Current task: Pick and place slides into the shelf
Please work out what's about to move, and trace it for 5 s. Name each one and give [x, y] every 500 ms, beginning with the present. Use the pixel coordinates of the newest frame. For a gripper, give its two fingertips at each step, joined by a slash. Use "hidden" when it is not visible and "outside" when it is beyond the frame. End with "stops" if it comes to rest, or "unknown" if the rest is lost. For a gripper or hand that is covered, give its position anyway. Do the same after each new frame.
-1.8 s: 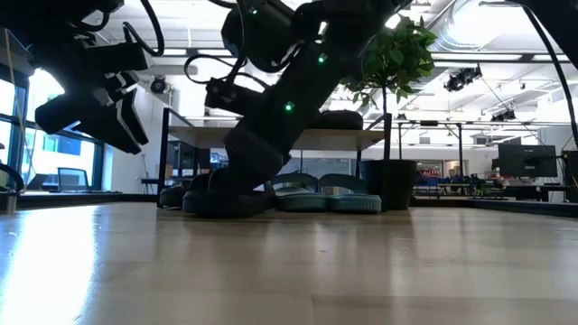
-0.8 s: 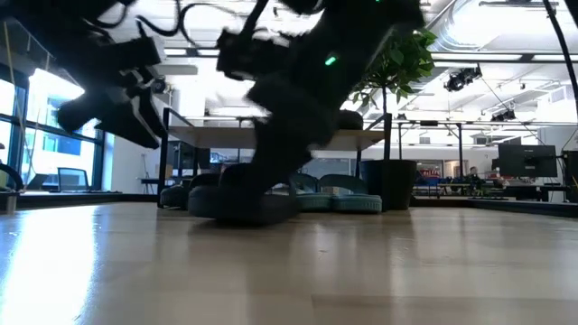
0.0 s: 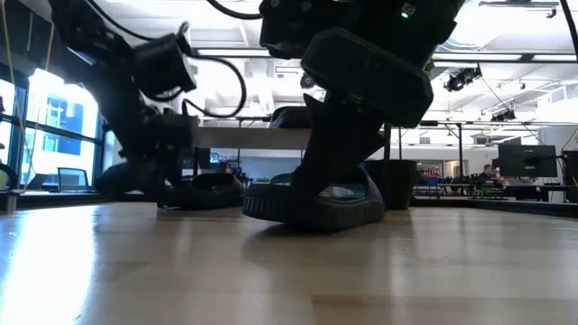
black slide sandal: [313, 200] [313, 200] [315, 200] [314, 200] [300, 201] [254, 194] [244, 193] [245, 193] [246, 194] [240, 194] [235, 194]
black slide sandal: [203, 193] [203, 193] [203, 193] [201, 192] [197, 190] [194, 191] [190, 192] stops
left gripper: [170, 199]/[187, 188] [172, 202]/[190, 191] [173, 202]/[186, 192] [174, 202]/[183, 193] [172, 200]/[180, 194] [172, 201]/[179, 194] [171, 201]/[178, 195] [172, 200]/[180, 195] [171, 199]/[177, 195] [168, 162]/[173, 159] [164, 126]/[168, 122]
right gripper: [293, 200]/[302, 194] [293, 200]/[302, 194] [294, 200]/[303, 194] [294, 202]/[304, 195] [284, 201]/[295, 194] [242, 187]/[252, 183] [236, 187]/[246, 183] stops

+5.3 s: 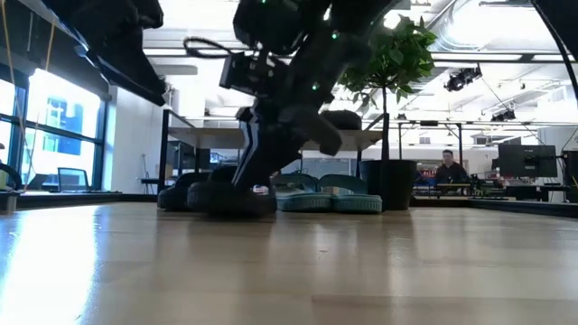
left gripper: [163, 104]/[165, 100] [163, 104]/[165, 100] [163, 104]/[165, 100] [163, 104]/[165, 100] [163, 104]/[165, 101] [169, 116]/[172, 112] [184, 143]/[189, 139] [199, 170]/[206, 167] [210, 188]/[219, 186] [217, 193]/[224, 191] [223, 199]/[228, 197]
right gripper: [236, 189]/[243, 186] [240, 189]/[247, 187] [243, 189]/[250, 187] [245, 190]/[253, 187] [249, 181]/[256, 179] [266, 169]/[273, 168] [305, 152]/[311, 151] [343, 134]/[348, 135] [375, 120]/[379, 122] [397, 109]/[401, 112] [419, 99]/[424, 103]

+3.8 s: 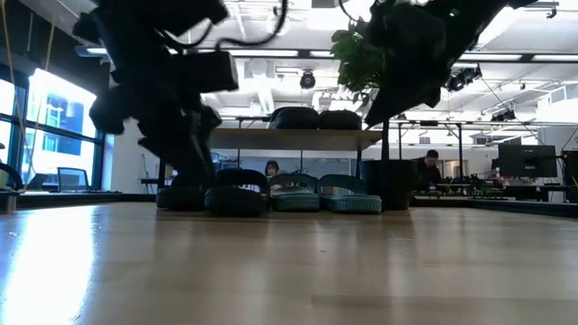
left gripper: [208, 186]/[217, 183] [214, 191]/[222, 189] [220, 197]/[227, 195] [231, 199]/[236, 197] [244, 200]/[249, 199] [242, 185]/[247, 183] [234, 123]/[240, 121] [215, 54]/[219, 51] [206, 49]/[210, 46] [203, 49]/[208, 47] [201, 50]/[206, 47]
right gripper: [366, 124]/[370, 125] [388, 114]/[392, 116] [410, 103]/[415, 107] [420, 100]/[425, 103] [422, 100]/[426, 104] [416, 122]/[420, 125] [397, 167]/[402, 170] [376, 193]/[382, 196] [364, 202]/[372, 205] stops

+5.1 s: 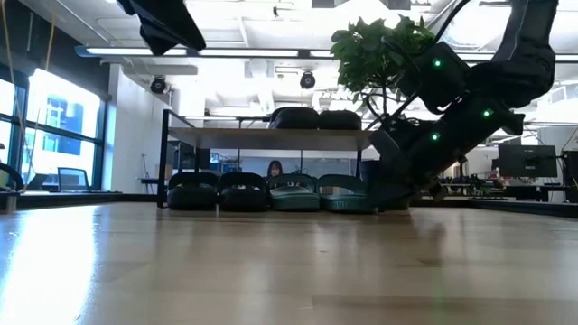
left gripper: [201, 50]/[205, 47] [186, 101]/[191, 98] [172, 152]/[176, 149] [170, 178]/[174, 175] [176, 187]/[181, 184] [182, 193]/[186, 190] [187, 194]/[192, 191] [193, 195]/[197, 193] [183, 175]/[188, 172] [163, 140]/[168, 136] outside
right gripper: [361, 202]/[368, 205] [368, 170]/[374, 174] [374, 138]/[379, 142] [378, 127]/[382, 132] [380, 130]/[384, 135] [382, 133]/[386, 137] [383, 135]/[387, 139] [384, 137]/[389, 142] [386, 138]/[390, 143] [387, 138]/[392, 143] outside

